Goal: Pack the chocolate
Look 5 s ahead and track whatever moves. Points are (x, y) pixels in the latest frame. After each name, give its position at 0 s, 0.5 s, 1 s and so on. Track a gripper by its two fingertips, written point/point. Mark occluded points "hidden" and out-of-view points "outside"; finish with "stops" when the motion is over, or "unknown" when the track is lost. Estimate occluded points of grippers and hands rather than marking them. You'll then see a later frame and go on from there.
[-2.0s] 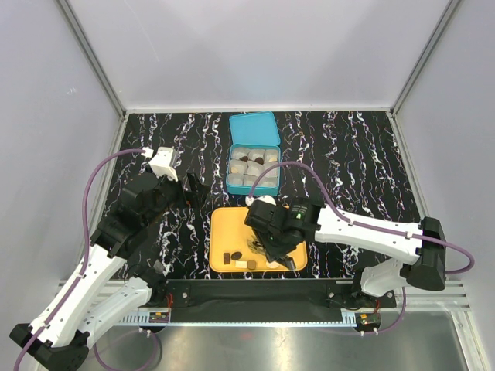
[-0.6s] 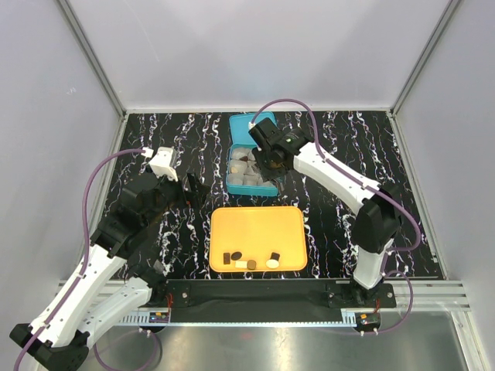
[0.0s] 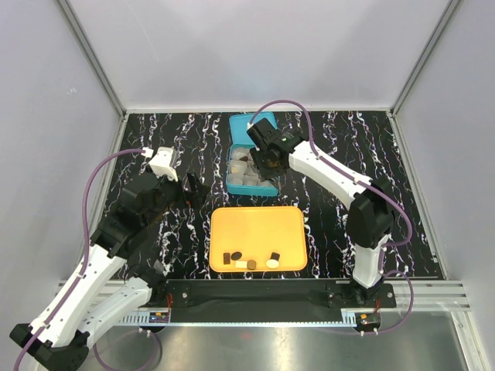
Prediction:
metal tongs: (264, 175) (274, 179) (286, 192) (297, 236) (295, 251) (300, 257) (296, 258) (297, 259) (299, 260) (297, 256) (288, 244)
dark square chocolate: (275, 256) (275, 256) (275, 256) (275, 256) (275, 256) (275, 256) (275, 256) (276, 255) (280, 253) (279, 249) (272, 237)
robot's right gripper: (264, 179)/(272, 176) (263, 175)/(272, 172) (286, 197)/(296, 193) (294, 244)/(303, 239) (295, 257)/(304, 251) (299, 263)/(309, 258) (294, 265)/(305, 260) (295, 266)/(305, 263) (298, 266)/(308, 262) (298, 263)/(307, 260) (286, 251)/(295, 247)

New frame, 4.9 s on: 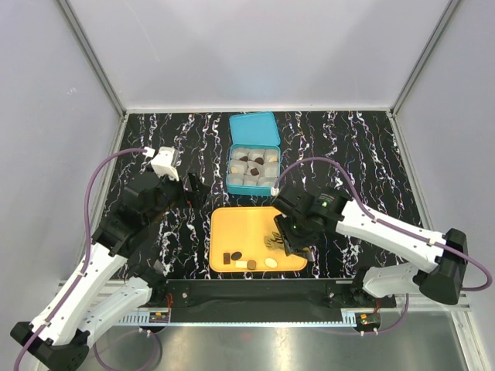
metal tongs: (288, 248) (288, 218) (285, 189) (282, 176) (282, 175) (282, 173) (275, 197) (260, 233) (248, 250) (243, 261) (244, 264)
dark square chocolate: (272, 241) (273, 209) (271, 180) (270, 169) (271, 171) (272, 173) hidden (272, 173) stops
robot's left gripper: (183, 182)/(209, 187) (183, 182)/(209, 186) (183, 182)/(209, 187) (183, 182)/(209, 186) (183, 182)/(209, 186) (183, 182)/(209, 186) (182, 182)/(209, 186) (178, 181)/(205, 185) (175, 188)/(203, 189) stops
robot's right gripper: (288, 252)/(296, 249) (280, 229)/(288, 225) (282, 190)/(290, 188) (281, 180)/(289, 178) (280, 180)/(290, 177) (281, 176)/(291, 172) (272, 203)/(281, 197) (260, 239)/(270, 233) (247, 256)/(257, 250) (241, 268)/(251, 263) (243, 271)/(253, 266)

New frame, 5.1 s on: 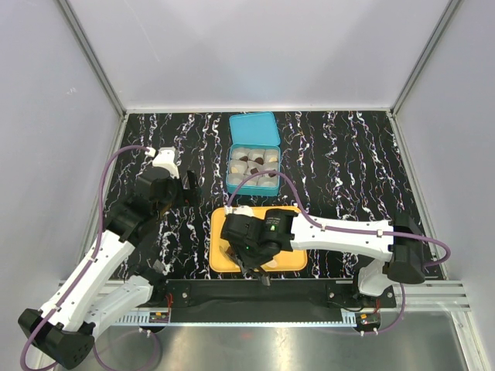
metal tongs: (245, 264) (247, 263) (247, 259) (247, 257) (247, 258) (245, 256) (257, 225) (260, 184) (256, 174) (253, 176) (253, 178)
brown rectangular chocolate: (230, 251) (231, 251) (233, 247) (234, 246) hidden hidden (244, 202) (245, 171) (241, 164) (239, 167) (238, 170)
robot's right gripper: (243, 270)/(253, 265) (244, 269)/(255, 264) (245, 267)/(256, 261) (245, 264)/(256, 258) (244, 264)/(253, 259) (243, 261)/(249, 257) (253, 235)/(259, 232) (265, 185)/(271, 183) (256, 181)/(262, 178) (253, 183)/(258, 181) (252, 186)/(259, 183)

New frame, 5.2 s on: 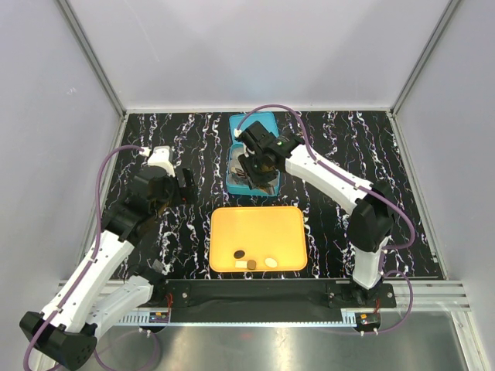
metal tongs: (252, 179) (252, 178) (254, 174) (270, 194) (268, 238) (264, 252) (266, 254) (265, 255) (266, 250) (274, 216) (273, 183)
dark oval chocolate: (239, 254) (239, 254) (239, 254) (239, 254) (239, 254) (239, 254) (239, 253) (242, 249) (244, 243) (255, 204) (256, 173)
robot's right gripper: (252, 187)/(259, 184) (251, 188)/(259, 184) (248, 177)/(257, 173) (272, 203)/(281, 199) (267, 249)/(274, 242) (265, 260)/(272, 252) (266, 263)/(274, 254) (265, 261)/(272, 254) (266, 257)/(271, 251) (273, 221)/(279, 217) (274, 184)/(280, 182)

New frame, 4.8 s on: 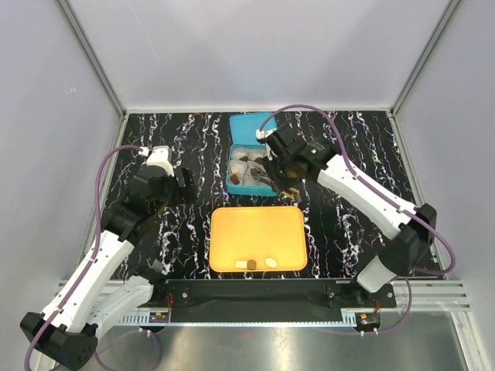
metal tongs: (275, 185) (271, 181) (269, 182) (270, 183) (268, 182) (268, 184) (268, 241) (269, 252) (269, 259) stops
dark oval chocolate: (258, 174) (254, 173) (252, 175) (253, 178) (251, 183) stops
robot's right gripper: (275, 189)/(281, 186) (271, 187)/(276, 184) (270, 188)/(275, 185) (270, 190)/(277, 186) (269, 190)/(278, 186) (270, 187)/(279, 182) (270, 249)/(276, 240) (270, 265)/(276, 254) stops

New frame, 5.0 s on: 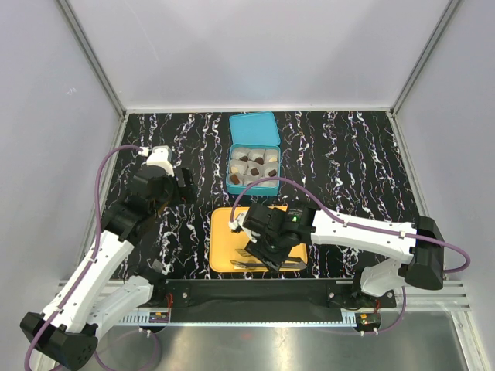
metal tongs: (268, 261) (269, 257) (265, 247) (264, 254) (268, 259) (264, 236) (276, 190) (281, 185) stops
white rectangular chocolate: (240, 265) (240, 260) (241, 260) (241, 259) (241, 258) (239, 228) (258, 174) (267, 175) (269, 176) (269, 178) (268, 182)
robot's right gripper: (270, 268)/(275, 258) (271, 263)/(276, 253) (265, 253)/(272, 243) (265, 262)/(271, 252) (269, 265)/(274, 257) (261, 244)/(265, 239) (277, 192)/(282, 189) (282, 187)/(287, 185) (282, 191)/(287, 188) stops

